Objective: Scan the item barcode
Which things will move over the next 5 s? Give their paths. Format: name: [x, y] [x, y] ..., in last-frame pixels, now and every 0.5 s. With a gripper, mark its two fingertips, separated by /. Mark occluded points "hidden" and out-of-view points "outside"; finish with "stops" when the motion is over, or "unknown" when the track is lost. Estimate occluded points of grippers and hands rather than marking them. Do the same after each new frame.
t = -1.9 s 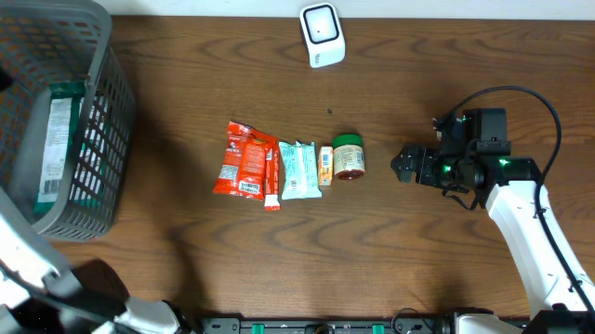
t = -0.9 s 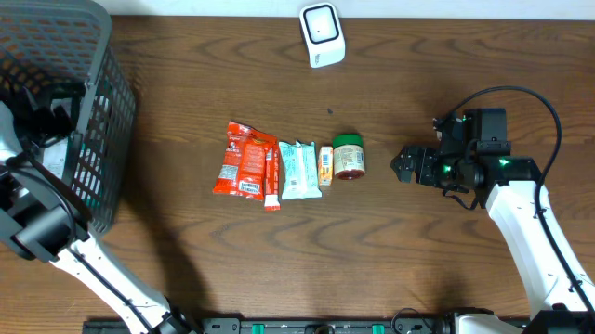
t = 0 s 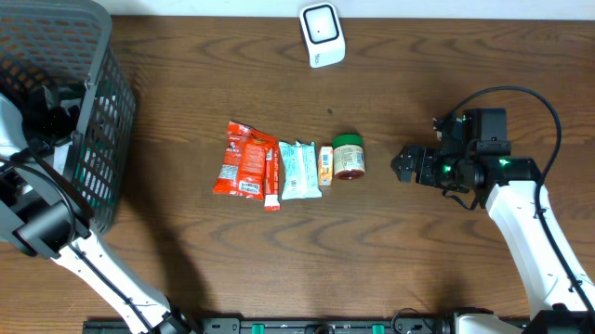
green and white 3M gloves packet: [72, 150] [73, 150] [74, 150] [74, 148] [68, 140] [36, 111] [25, 84] [109, 93] [209, 112] [270, 126] [291, 126]
robot's left gripper: [57, 151]/[93, 133] [66, 151]/[92, 138] [68, 152]/[101, 134] [76, 154]/[105, 139] [94, 149]/[95, 149] [3, 101]/[5, 100] outside [94, 99]/[96, 98] [210, 118]/[211, 117] [261, 126]/[263, 126] [272, 126]/[274, 126]
robot's right gripper: [393, 163]/[431, 172] [393, 163]/[431, 172] [393, 163]/[431, 172] [393, 163]/[431, 172] [393, 163]/[431, 172] [393, 163]/[431, 172] [393, 163]/[431, 171] [389, 152]/[423, 159] [339, 153]/[349, 147] [308, 148]/[317, 138] [299, 143]/[302, 139]

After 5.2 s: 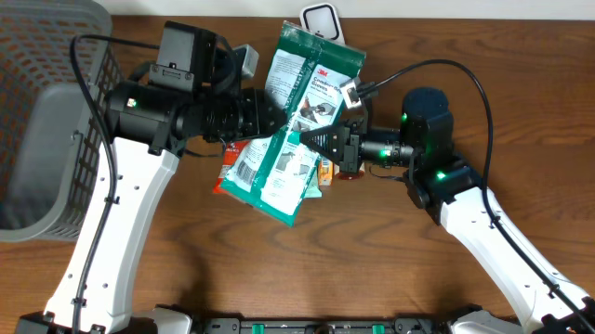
green and white 3M gloves packet: [295, 123] [331, 132] [389, 144] [412, 152] [411, 158] [405, 167] [400, 173] [397, 174] [389, 174] [383, 173] [383, 172]
robot's left gripper: [262, 122]/[287, 118] [227, 116]/[266, 111] [208, 118]/[249, 114] [197, 117]/[239, 114] [197, 117]/[239, 114] [197, 117]/[239, 114] [197, 117]/[239, 114] [197, 118]/[239, 115] [196, 120]/[238, 117] [196, 120]/[238, 117] [196, 128]/[238, 125]
robot's right gripper: [302, 138]/[302, 138] [336, 139]/[336, 139] [401, 145]/[401, 145] [430, 149]/[430, 149] [415, 160]/[415, 160] [414, 164]/[417, 164] [419, 165]/[437, 168] [401, 175]/[426, 180] [391, 166]/[411, 171] [392, 164]/[418, 170] [381, 180]/[403, 181]

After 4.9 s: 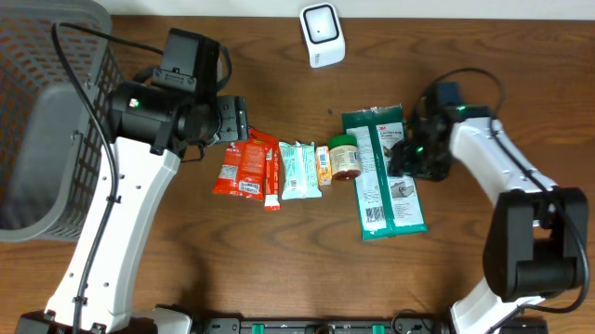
green and white 3M gloves packet: [383, 173] [384, 170] [385, 167] [386, 164] [389, 163] [392, 162] stops
robot's left gripper: [196, 126]/[238, 123] [196, 130]/[238, 128] [196, 130]/[238, 128] [196, 130]/[238, 128] [196, 130]/[238, 128] [196, 130]/[238, 128] [196, 131]/[238, 128] [192, 128]/[235, 125] [159, 124]/[201, 116] stops
robot's right gripper: [387, 175]/[410, 177] [381, 181]/[393, 180] [388, 166]/[401, 168] [382, 160]/[403, 158] [379, 170]/[395, 166] [399, 169]/[413, 171] [385, 166]/[399, 168] [378, 165]/[405, 168] [364, 155]/[392, 153] [359, 154]/[390, 150] [360, 162]/[396, 157]

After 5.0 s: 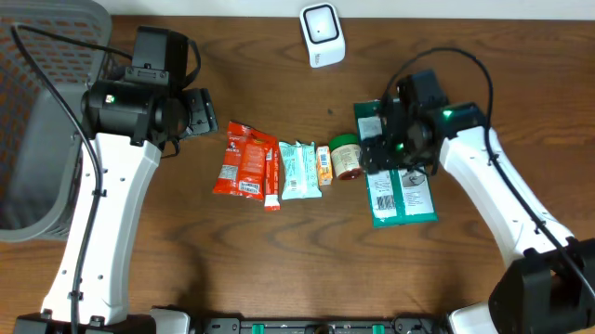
small jar with green lid: [347, 157] [347, 157] [347, 157] [347, 157] [347, 157] [347, 157] [347, 157] [347, 157] [347, 154] [349, 147] [350, 140]
robot's right gripper: [360, 162]/[396, 157] [365, 129]/[405, 123] [353, 125]/[390, 121] [325, 140]/[356, 132] [329, 138]/[357, 130] [332, 146]/[360, 139] [330, 145]/[358, 138] [330, 146]/[361, 143] [331, 147]/[360, 145] [333, 148]/[357, 147] [332, 131]/[357, 130]

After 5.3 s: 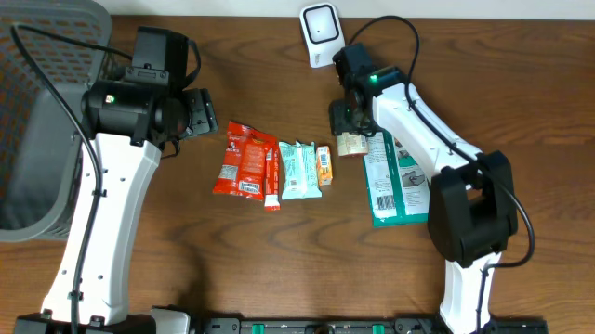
small jar with green lid: [351, 136] [347, 129] [351, 131] [350, 138] hidden hidden [350, 153] stops
robot's right gripper: [336, 126]/[362, 125] [332, 108]/[361, 105] [336, 121]/[363, 119] [334, 126]/[360, 124] [333, 130]/[367, 127] [333, 124]/[367, 118] [354, 103]/[394, 94] [332, 147]/[372, 134] [335, 146]/[365, 136] [335, 150]/[358, 141] [336, 144]/[362, 140]

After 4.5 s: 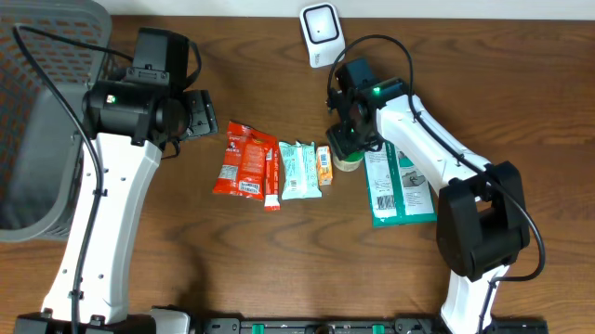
small jar with green lid: [349, 153] [349, 150] [349, 147] [350, 146] [350, 146] [350, 146] [350, 146] [350, 146] [350, 146] [350, 146] [349, 118]
robot's right gripper: [335, 150]/[358, 141] [336, 144]/[362, 140] [335, 145]/[365, 141] [338, 142]/[362, 141] [331, 140]/[373, 133] [330, 126]/[373, 114] [333, 145]/[362, 136] [333, 147]/[361, 138] [334, 149]/[362, 140] [337, 152]/[360, 144] [336, 133]/[362, 126]

